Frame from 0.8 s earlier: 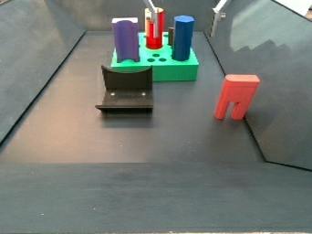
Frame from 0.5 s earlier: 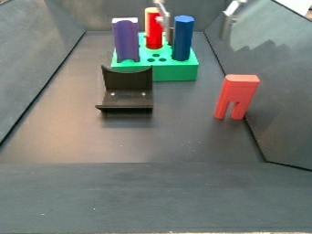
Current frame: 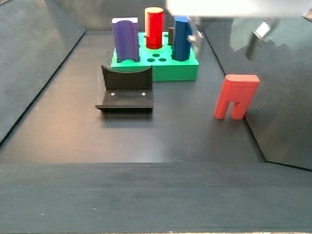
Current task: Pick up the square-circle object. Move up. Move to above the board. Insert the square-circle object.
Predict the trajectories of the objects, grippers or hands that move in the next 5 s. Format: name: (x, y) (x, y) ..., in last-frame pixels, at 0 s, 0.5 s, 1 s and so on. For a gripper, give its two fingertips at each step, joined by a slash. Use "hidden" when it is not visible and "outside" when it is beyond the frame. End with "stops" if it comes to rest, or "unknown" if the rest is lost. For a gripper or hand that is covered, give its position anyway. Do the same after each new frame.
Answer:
red two-legged square-circle object: (237, 95) (237, 95) (237, 95) (237, 95) (235, 95) (237, 95) (241, 83) (245, 71) (260, 46) (276, 20) (291, 0)
gripper: (200, 58)/(245, 58) (228, 67)/(270, 68) (219, 81)/(260, 82) (216, 93)/(255, 93) (227, 93)/(244, 93) (228, 94)/(246, 93) (226, 91)/(244, 91) (234, 69)/(253, 70) (247, 48)/(267, 49) (267, 12)/(288, 14) outside

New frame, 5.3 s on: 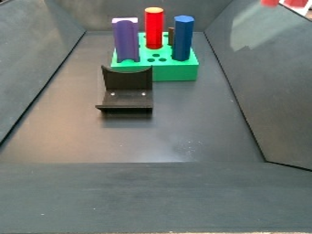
red two-legged square-circle object: (299, 0) hidden hidden hidden hidden (173, 0) (175, 6) (177, 15) (175, 19) (174, 24) (181, 27)
green board with holes: (155, 57) (155, 57) (155, 57) (155, 57) (155, 57) (155, 57) (155, 57) (155, 57) (155, 57) (156, 57) (165, 55)
purple arch peg: (126, 41) (126, 41) (126, 41) (126, 41) (126, 41) (126, 41) (126, 41) (126, 41) (126, 41) (128, 41) (138, 38)
red cylinder peg: (154, 29) (154, 29) (154, 29) (154, 29) (154, 29) (154, 29) (154, 29) (154, 29) (154, 29) (156, 29) (164, 27)
blue hexagonal peg: (182, 39) (182, 39) (182, 39) (182, 39) (182, 39) (182, 39) (182, 39) (182, 39) (182, 39) (184, 38) (192, 36)
short brown peg: (173, 37) (173, 37) (173, 37) (173, 37) (173, 37) (173, 37) (173, 37) (173, 37) (173, 37) (174, 37) (181, 35)
gripper: outside outside outside outside outside outside outside (173, 12)/(184, 11) (169, 15)/(181, 14) (166, 22)/(177, 21) (173, 28)/(183, 27)

